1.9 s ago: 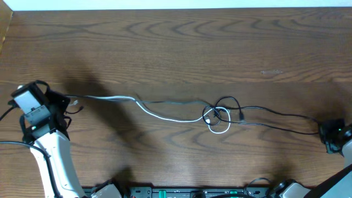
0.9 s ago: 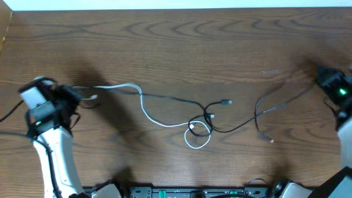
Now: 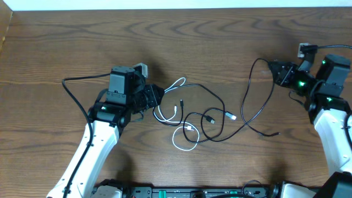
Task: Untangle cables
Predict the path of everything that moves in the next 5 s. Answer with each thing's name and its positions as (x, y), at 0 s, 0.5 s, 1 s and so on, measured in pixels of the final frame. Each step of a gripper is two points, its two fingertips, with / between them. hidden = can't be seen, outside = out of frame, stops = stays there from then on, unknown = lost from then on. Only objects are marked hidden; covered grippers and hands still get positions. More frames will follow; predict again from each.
black cable with silver plug: (244, 107) (234, 98) (231, 103) (233, 105) (233, 105) (233, 105) (233, 105) (233, 105) (231, 104) (231, 96) (264, 68)
robot's left gripper: (158, 92)/(164, 91) (165, 99)/(171, 98) (164, 103)/(170, 102) (163, 106)/(169, 105) (163, 111)/(167, 111) (164, 112)/(166, 112) stops
robot's right gripper: (268, 63)/(268, 63) (247, 49)/(247, 49) (237, 51)/(241, 51) (236, 68)/(258, 75) (239, 92)/(264, 105) (244, 100)/(266, 116) (240, 107)/(257, 119) (241, 110)/(255, 120) (248, 118)/(248, 119) (245, 85)/(245, 85) (273, 57)/(273, 57)

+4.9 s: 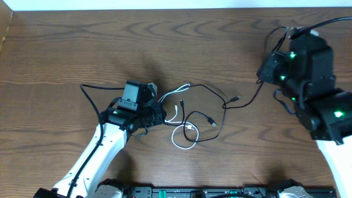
white cable: (178, 115) (184, 116) stops
black cable with silver plug: (264, 69) (252, 69) (208, 79) (205, 60) (256, 64) (320, 61) (340, 98) (344, 127) (343, 132) stops
black USB cable: (195, 114) (199, 117) (198, 121) stops
robot's left gripper: (163, 114)/(165, 113) (162, 113)/(165, 113) (162, 115)/(164, 114) (162, 115)/(164, 115) (161, 116)/(163, 116) (159, 116)/(161, 115) (159, 112)/(162, 112) (156, 108)/(159, 108) (156, 109)/(157, 108) (155, 105)/(160, 104) (155, 104)/(160, 103)
robot's right gripper: (269, 57)/(269, 57) (262, 54)/(262, 54) (224, 63)/(224, 63) (212, 30)/(212, 30) (288, 38)/(288, 38) outside outside outside outside outside outside

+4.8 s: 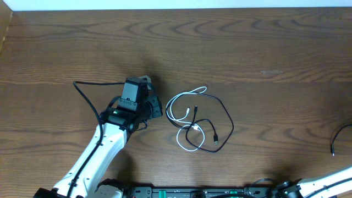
robot's left gripper: (155, 104)/(160, 103) (155, 104)/(160, 103) (155, 102)/(160, 101) (154, 102)/(160, 101) (154, 102)/(160, 101) (151, 102)/(163, 100) (153, 102)/(166, 100) (160, 104)/(175, 106) (161, 104)/(177, 112) (171, 105)/(183, 112) (180, 102)/(181, 102)
robot's right gripper: outside outside outside outside outside outside (327, 80)/outside (256, 97)/(279, 98) (255, 97)/(281, 100) stops

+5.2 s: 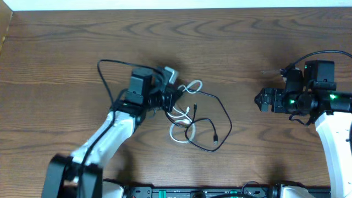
white cable: (183, 111) (172, 87) (146, 87) (149, 83) (186, 79) (211, 81) (223, 88) (216, 89) (215, 98) (213, 103) (207, 101)
robot's left gripper: (181, 90)/(182, 91) (160, 61)/(161, 62) (134, 54)/(135, 54) (140, 48)/(142, 49) (195, 38)/(196, 39) (225, 46)/(225, 47) (231, 59)/(231, 60) (225, 62)/(229, 65) (216, 80)/(221, 83) (198, 89)/(204, 92) (156, 83)/(168, 85)
robot's right gripper: (256, 99)/(282, 102) (252, 108)/(276, 113) (233, 109)/(255, 109) (222, 110)/(244, 107) (222, 113)/(244, 110) (232, 110)/(257, 112) (234, 111)/(259, 112) (234, 110)/(259, 112) (234, 109)/(260, 111) (235, 111)/(260, 112) (215, 119)/(235, 112)

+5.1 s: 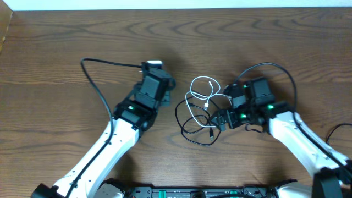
white cable: (206, 100) (206, 100) (207, 100) (208, 99) (227, 82) (266, 51) (313, 63) (328, 62) (343, 60) (350, 67) (351, 79)
robot's left gripper: (148, 83)/(161, 83) (137, 83)/(149, 82) (146, 81)/(159, 81) (145, 85)/(158, 84) (145, 86)/(158, 86) (145, 86)/(158, 85) (144, 85)/(159, 84) (145, 85)/(160, 85) (149, 87)/(163, 87) (151, 87)/(166, 87) (152, 86)/(166, 86)
robot's right gripper: (210, 120)/(229, 112) (191, 124)/(207, 111) (185, 120)/(200, 106) (197, 120)/(197, 120) (222, 75)/(222, 75) (294, 33)/(294, 33) (325, 24)/(325, 24) (318, 11)/(318, 11) outside outside outside

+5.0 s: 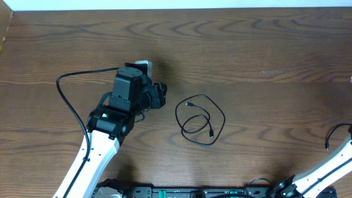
white cable: (351, 79) (351, 89) (351, 89) hidden hidden hidden hidden (351, 89) stops
robot's left gripper: (152, 86)/(166, 86) (152, 86)/(167, 86) (152, 89)/(167, 90) (151, 95)/(166, 98) (153, 115)/(167, 118) (160, 121)/(172, 125) (161, 123)/(173, 128) (163, 119)/(175, 123) (165, 116)/(176, 120) (167, 111)/(178, 115) (172, 113)/(183, 116)
robot's right gripper: outside outside outside outside (295, 41)/(330, 50) (248, 57)/(278, 58) (226, 77)/(251, 76) (217, 100)/(240, 98) (205, 110)/(226, 106) (206, 113)/(227, 111) (207, 115)/(228, 113)

